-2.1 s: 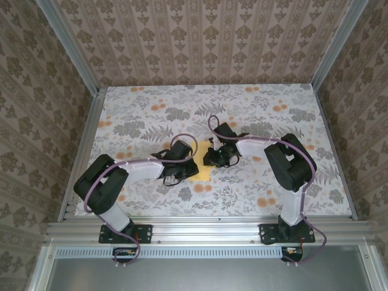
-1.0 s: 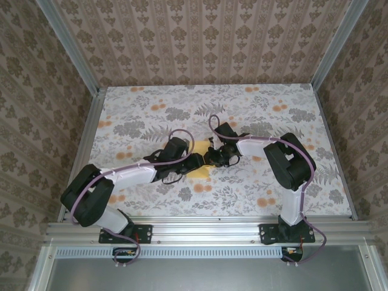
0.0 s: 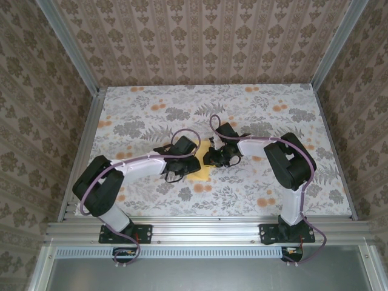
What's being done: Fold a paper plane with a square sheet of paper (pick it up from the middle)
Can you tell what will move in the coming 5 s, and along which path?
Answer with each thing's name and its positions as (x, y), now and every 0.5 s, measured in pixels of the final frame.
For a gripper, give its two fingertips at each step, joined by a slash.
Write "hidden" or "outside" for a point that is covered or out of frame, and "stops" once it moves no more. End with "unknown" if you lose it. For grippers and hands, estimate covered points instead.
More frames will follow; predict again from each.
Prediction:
robot's left gripper: (190, 170)/(197, 167) (197, 165)/(203, 162) (197, 164)/(204, 161) (198, 164)/(206, 159) (199, 163)/(204, 160) (200, 162)/(203, 161) (199, 163)/(203, 161) (194, 170)/(201, 166) (193, 173)/(196, 171) stops
robot's right gripper: (204, 165)/(206, 165) (204, 164)/(206, 165) (206, 161)/(208, 162) (208, 163)/(210, 164) (209, 158)/(213, 160) (207, 160)/(211, 162) (205, 162)/(208, 163) stops

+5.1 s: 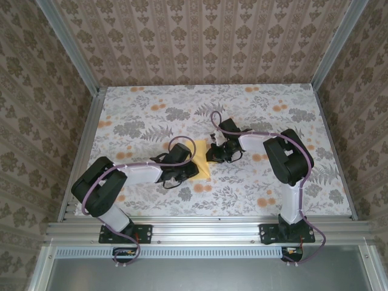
robot's left gripper: (193, 173)/(196, 171) (200, 163)/(203, 162) (201, 166)/(203, 165) (199, 168)/(201, 167) stops
robot's right gripper: (206, 161)/(207, 162) (206, 162)/(207, 162) (206, 162)/(207, 162) (205, 162)/(207, 162) (205, 162)/(207, 162) (205, 160)/(208, 161) (207, 165)/(209, 165) (205, 170)/(206, 171) (205, 172)/(206, 173) (206, 178)/(207, 179) (204, 176)/(205, 176)

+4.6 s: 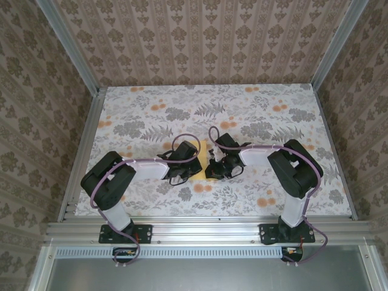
robot's left gripper: (198, 169)/(199, 168) (198, 169)/(199, 168) (196, 167)/(198, 166) (187, 159)/(189, 158) (191, 155)/(193, 154) (191, 161)/(192, 160) (191, 161)/(192, 161) (192, 161)/(193, 161) (193, 162)/(194, 161) stops
robot's right gripper: (206, 178)/(207, 179) (205, 177)/(205, 177) (205, 178)/(206, 178) (206, 178)/(206, 178) (206, 178)/(206, 178) (206, 178)/(206, 178) (205, 176)/(206, 176) (198, 170)/(199, 170) (203, 173)/(203, 173) (213, 178)/(214, 178) (201, 167)/(202, 167)

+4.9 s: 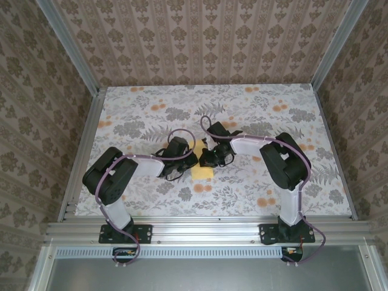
robot's right gripper: (201, 166)/(202, 167) (212, 175)/(214, 175) (211, 161)/(214, 161) (207, 159)/(209, 159) stops

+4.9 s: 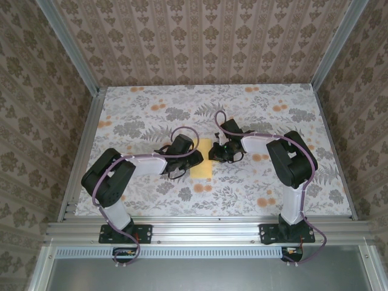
yellow folded paper: (201, 159) (198, 156) (196, 154) (178, 148) (167, 149) (178, 153) (188, 154) (198, 155) stops
robot's left gripper: (194, 161)/(200, 158) (197, 159)/(200, 157) (197, 156)/(197, 156) (178, 141)/(178, 141) (175, 143)/(176, 144) (196, 153)/(197, 153) (202, 156)/(208, 158) (202, 142)/(217, 143) (175, 159)/(187, 156) (186, 154)/(192, 152) (186, 151)/(191, 149)
robot's right gripper: (209, 160)/(211, 160) (209, 160)/(211, 160) (216, 152)/(223, 154) (241, 133)/(260, 137) (252, 136)/(271, 144) (254, 138)/(272, 147) (256, 139)/(275, 149) (241, 147)/(257, 155) (208, 162)/(222, 166) (204, 165)/(216, 169) (203, 164)/(214, 168)

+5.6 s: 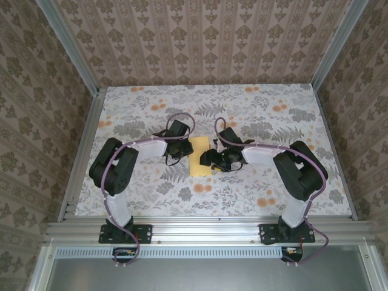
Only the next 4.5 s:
yellow folded paper: (199, 156) (199, 156) (199, 157) (200, 158) (202, 160) (204, 160) (205, 159) stops
robot's left gripper: (186, 152)/(189, 151) (186, 152)/(189, 151) (186, 152)/(189, 151) (186, 152)/(189, 151) (186, 152)/(190, 150) (194, 155)/(197, 154) stops
robot's right gripper: (201, 164)/(212, 168) (199, 166)/(209, 171) (199, 170)/(207, 176) (202, 171)/(206, 173) (211, 176)/(212, 176) (217, 178)/(218, 178) (212, 168)/(212, 168) (205, 166)/(205, 166) stops

